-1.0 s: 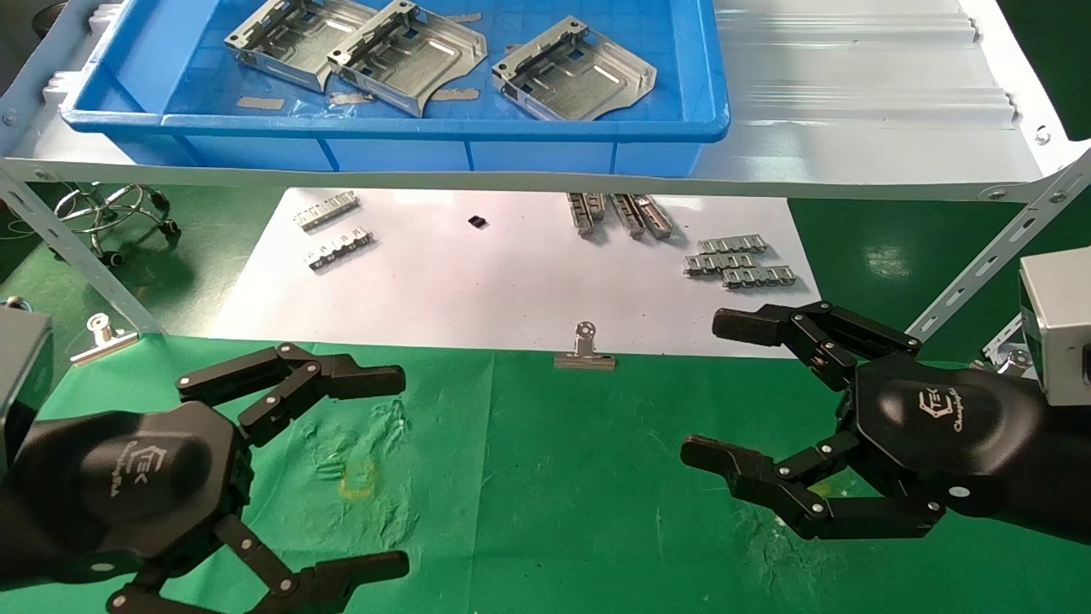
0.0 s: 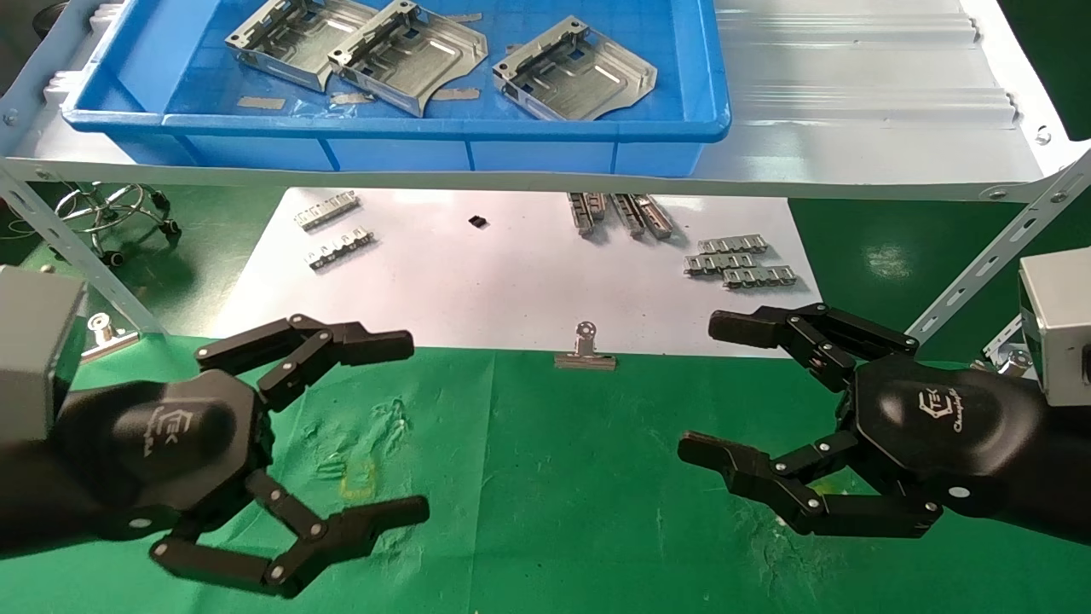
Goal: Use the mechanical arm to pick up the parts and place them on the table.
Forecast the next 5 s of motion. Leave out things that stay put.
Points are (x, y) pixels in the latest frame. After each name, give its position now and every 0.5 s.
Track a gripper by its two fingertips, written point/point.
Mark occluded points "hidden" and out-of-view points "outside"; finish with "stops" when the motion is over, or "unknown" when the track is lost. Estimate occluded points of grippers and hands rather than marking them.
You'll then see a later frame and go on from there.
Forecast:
silver metal bracket: (575, 70) (575, 70) (575, 70) (575, 70) (575, 70) (575, 70) (572, 58) (565, 30) (548, 6) (491, 27) (440, 155)
robot's left gripper: (393, 506)/(387, 373) (451, 273)/(418, 182) (505, 97)/(458, 35) (536, 63)/(484, 11) (555, 81)/(504, 30) (553, 82)/(510, 41) (545, 70)/(520, 49) (533, 43)/(524, 35) outside outside (414, 127)/(411, 109)
robot's right gripper: (642, 441)/(668, 324) (634, 423)/(655, 333) (628, 392)/(638, 354) (629, 377)/(632, 368) stops

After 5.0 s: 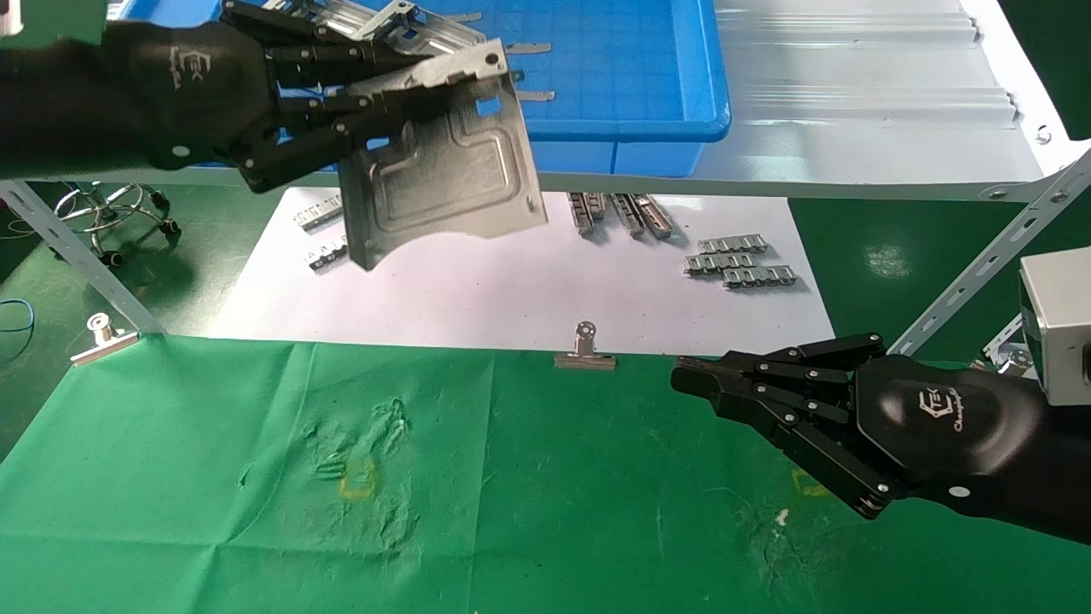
silver metal bracket: (440, 155) (378, 428) (324, 571) (330, 512) (341, 493) (350, 487) stops
robot's left gripper: (414, 127)/(411, 109) (369, 380)/(371, 362) (330, 505)/(334, 490) (330, 480)/(333, 467) (340, 466)/(342, 454) (348, 454)/(351, 438) (360, 475)/(366, 430) (384, 507)/(390, 420) (396, 524)/(400, 413) (392, 539)/(395, 412) (371, 571)/(377, 421)
robot's right gripper: (630, 375)/(631, 369) (630, 375)/(631, 369) (630, 375)/(631, 369) (630, 375)/(631, 369) (630, 375)/(631, 369) (630, 375)/(631, 369) (630, 375)/(631, 369) (629, 380)/(633, 364) (629, 403)/(643, 346) (637, 431)/(660, 329) (644, 443)/(669, 323)

